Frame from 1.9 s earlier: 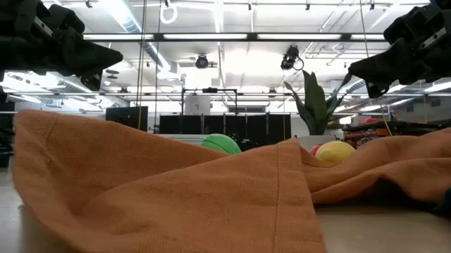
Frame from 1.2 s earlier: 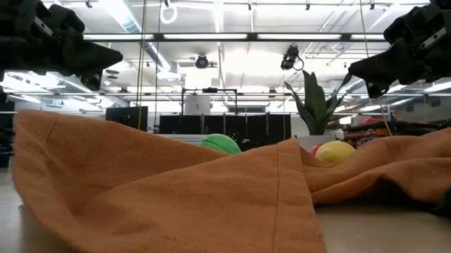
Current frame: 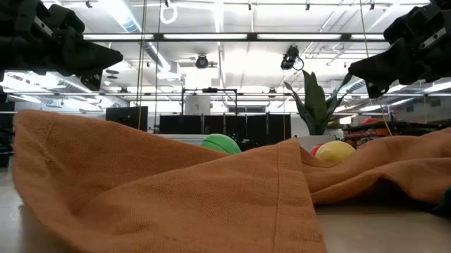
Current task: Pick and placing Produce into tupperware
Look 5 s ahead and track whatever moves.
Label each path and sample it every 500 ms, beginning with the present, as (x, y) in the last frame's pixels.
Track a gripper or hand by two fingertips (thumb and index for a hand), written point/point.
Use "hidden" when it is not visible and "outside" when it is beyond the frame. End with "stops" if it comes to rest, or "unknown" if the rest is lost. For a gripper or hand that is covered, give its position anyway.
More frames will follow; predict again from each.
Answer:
robot's left gripper: (122, 58)/(120, 57) (122, 59)/(120, 56) (121, 58)/(120, 57) (121, 58)/(120, 57) (122, 59)/(120, 56) (122, 58)/(120, 56) (121, 57)/(120, 56) (121, 57)/(121, 56) (123, 59)/(123, 58) (128, 65)/(128, 65) (129, 73)/(129, 73)
robot's right gripper: (349, 70)/(349, 70) (349, 70)/(349, 70) (349, 70)/(349, 70) (349, 70)/(349, 70) (349, 70)/(349, 70) (349, 70)/(349, 70) (349, 70)/(349, 70) (349, 70)/(349, 70) (349, 71)/(349, 71) (340, 85)/(340, 85) (339, 86)/(339, 86)

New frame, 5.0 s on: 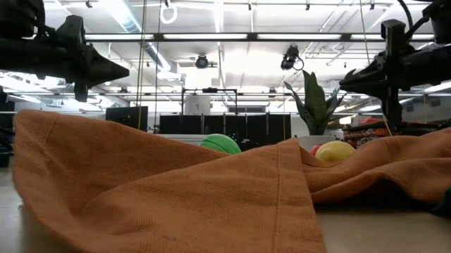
robot's left gripper: (129, 73)/(129, 73) (129, 68)/(129, 67) (132, 37)/(132, 36) (157, 13)/(157, 12) outside outside (196, 1)/outside (178, 42)/(178, 41) (134, 60)/(136, 59) (122, 99)/(133, 96) (121, 127)/(148, 116)
robot's right gripper: (339, 86)/(339, 86) (338, 81)/(338, 81) (332, 36)/(332, 36) outside outside (296, 1)/(296, 1) (338, 1)/(338, 1) (348, 7)/(347, 7) (320, 9)/(320, 10) (301, 31)/(301, 31) (298, 30)/(298, 30)

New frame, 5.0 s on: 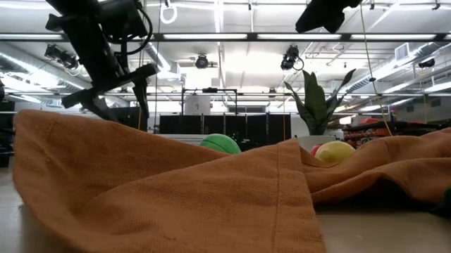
round green lime: hidden hidden hidden hidden hidden hidden hidden (189, 125) (208, 98) (223, 68) (202, 76)
robot's left gripper: (121, 127)/(148, 116) (115, 147)/(152, 136) (114, 165)/(151, 157) (119, 164)/(154, 156) (122, 163)/(152, 156) (127, 162)/(151, 156) (134, 161)/(157, 154) (168, 150)/(188, 136) (210, 107)/(222, 88) (224, 78)/(236, 62) (197, 82)/(211, 74)

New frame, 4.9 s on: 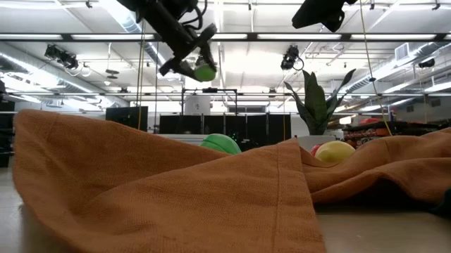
round green lime: (205, 72) (187, 91) (183, 105) (179, 119) (180, 124) (177, 134) hidden hidden hidden hidden hidden
robot's left gripper: (202, 80)/(216, 70) (184, 98)/(199, 92) (173, 119)/(188, 113) (175, 126)/(191, 120) (176, 130)/(191, 126) (173, 142)/(189, 140) (175, 142)/(193, 139) (178, 140)/(196, 136) (204, 106)/(220, 100) (224, 91)/(242, 81) (232, 81)/(254, 62)
robot's right gripper: (294, 25)/(294, 25) (292, 27)/(292, 27) (292, 27)/(292, 27) (292, 27)/(292, 27) (292, 27)/(292, 28) (291, 27)/(291, 27) (291, 27)/(291, 27) (291, 27)/(291, 27) (293, 27)/(293, 27) (313, 13)/(314, 13) (333, 21)/(333, 22)

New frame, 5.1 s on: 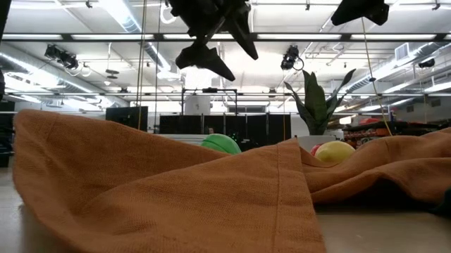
green ridged toy vegetable: (220, 150) (220, 150) (220, 150) (220, 150) (220, 150) (220, 150) (220, 150) (222, 150) (224, 150) (225, 141) (226, 117)
human hand: outside outside outside outside outside outside outside (21, 98)/(25, 102) (50, 103)/(55, 106) (78, 107)/(83, 110) (94, 109)/(99, 112)
robot's left gripper: (233, 79)/(255, 59) (224, 75)/(245, 53) (207, 62)/(235, 30) (231, 34)/outside (224, 83)/(221, 67) (217, 136)/(210, 132) (222, 162)/(216, 164) (223, 169)/(219, 170) (223, 169)/(220, 170) (234, 159)/(238, 157) (261, 106)/(270, 99)
robot's right gripper: (333, 22)/(333, 22) (333, 22)/(333, 23) (341, 16)/(341, 16) outside outside/(356, 0) (355, 5)/(355, 6) stops

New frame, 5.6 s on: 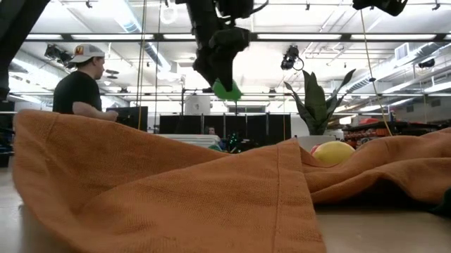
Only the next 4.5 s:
green ridged toy vegetable: (227, 89) (201, 90) (184, 110) (175, 126) (171, 136) hidden hidden hidden hidden hidden
human hand: (113, 111)/(118, 115) (112, 112)/(116, 115) (111, 112)/(116, 115) (110, 112)/(114, 116) (107, 112)/(111, 116) (101, 115)/(106, 118) (99, 116)/(104, 119) (101, 115)/(106, 118) (105, 112)/(110, 115) (102, 108)/(107, 112)
robot's left gripper: (221, 95)/(229, 91) (195, 93)/(204, 91) (171, 110)/(184, 110) (166, 132)/(181, 134) (163, 140)/(178, 142) (163, 139)/(178, 142) (174, 122)/(189, 122) (196, 76)/(211, 67) (209, 47)/(227, 31) (174, 46)/(193, 34)
robot's right gripper: (355, 6)/(355, 6) (355, 6)/(355, 6) (355, 6)/(355, 6) (355, 6)/(355, 6) (353, 6)/(353, 7) (353, 6)/(353, 6) (352, 6)/(352, 7) (353, 8)/(353, 8) (355, 11)/(355, 12) (336, 47)/(333, 52)

